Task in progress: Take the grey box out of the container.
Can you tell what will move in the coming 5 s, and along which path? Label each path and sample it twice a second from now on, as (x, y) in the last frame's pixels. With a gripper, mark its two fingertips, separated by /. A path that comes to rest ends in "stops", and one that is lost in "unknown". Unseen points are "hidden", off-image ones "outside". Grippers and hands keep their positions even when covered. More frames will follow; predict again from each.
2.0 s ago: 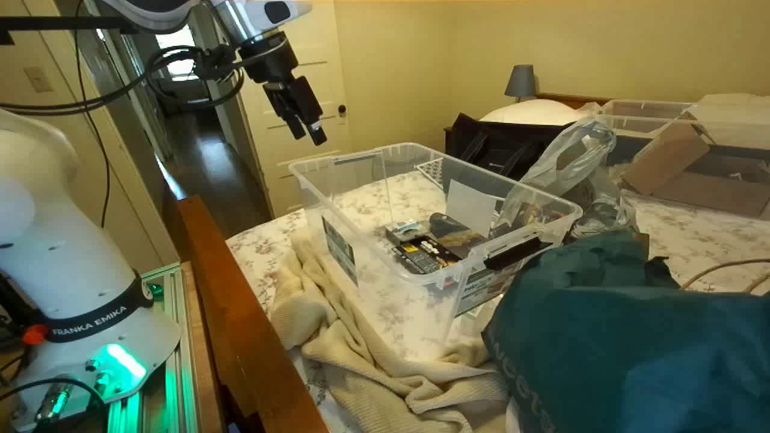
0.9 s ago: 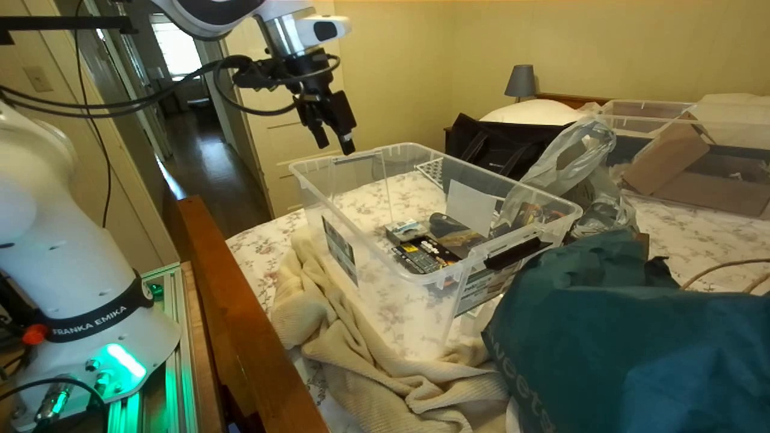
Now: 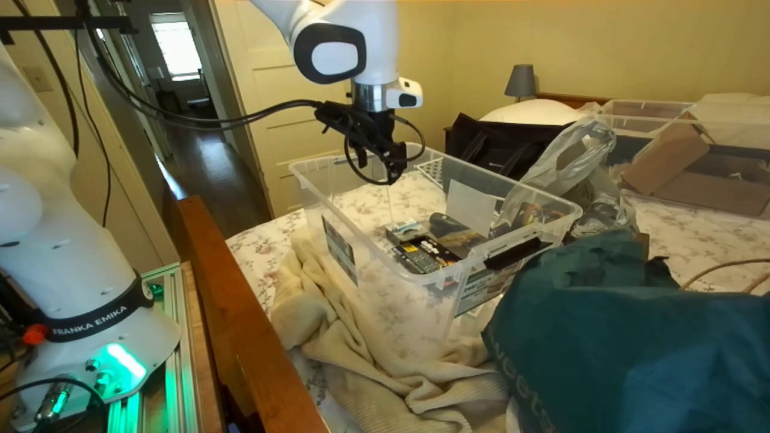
gripper: (391, 184)/(365, 168) (394, 185)/(368, 170) (400, 204)/(377, 184) (411, 213)/(390, 191) (414, 218)/(394, 196) (412, 224)/(394, 202) (417, 230)/(400, 208) (418, 238)/(403, 217) (416, 239)/(407, 225) (416, 241)/(407, 227) (412, 234)/(411, 232)

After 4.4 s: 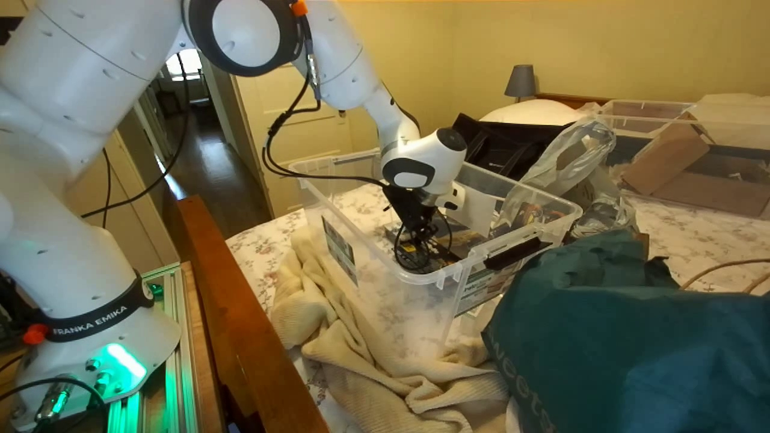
small grey box: (407, 231) (404, 232) (402, 233) (402, 231) (403, 223) (404, 213) (406, 197) (411, 174) (416, 158) (420, 145) (424, 139)
gripper: (417, 241)/(407, 225) (413, 236)/(411, 232) (410, 230)/(408, 228) (411, 227)/(410, 225) (413, 223)/(412, 221) (410, 211)/(409, 209) (409, 193)/(408, 191) (413, 173)/(411, 171) (414, 160)/(412, 158) (414, 143)/(412, 141) (415, 142)/(412, 140)

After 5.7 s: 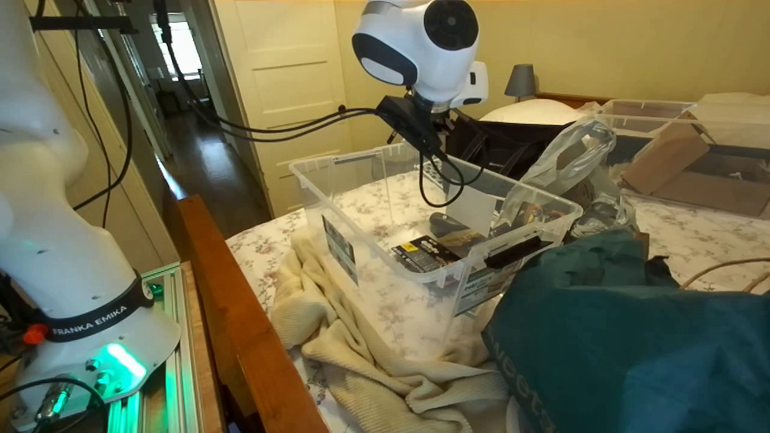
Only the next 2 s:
small grey box: (433, 126) (451, 118) (466, 127) (455, 178) (446, 204)
gripper: (427, 131)/(425, 129) (444, 117)/(442, 115) (459, 124)/(457, 123) (472, 129)/(463, 120) (485, 132)/(463, 112)

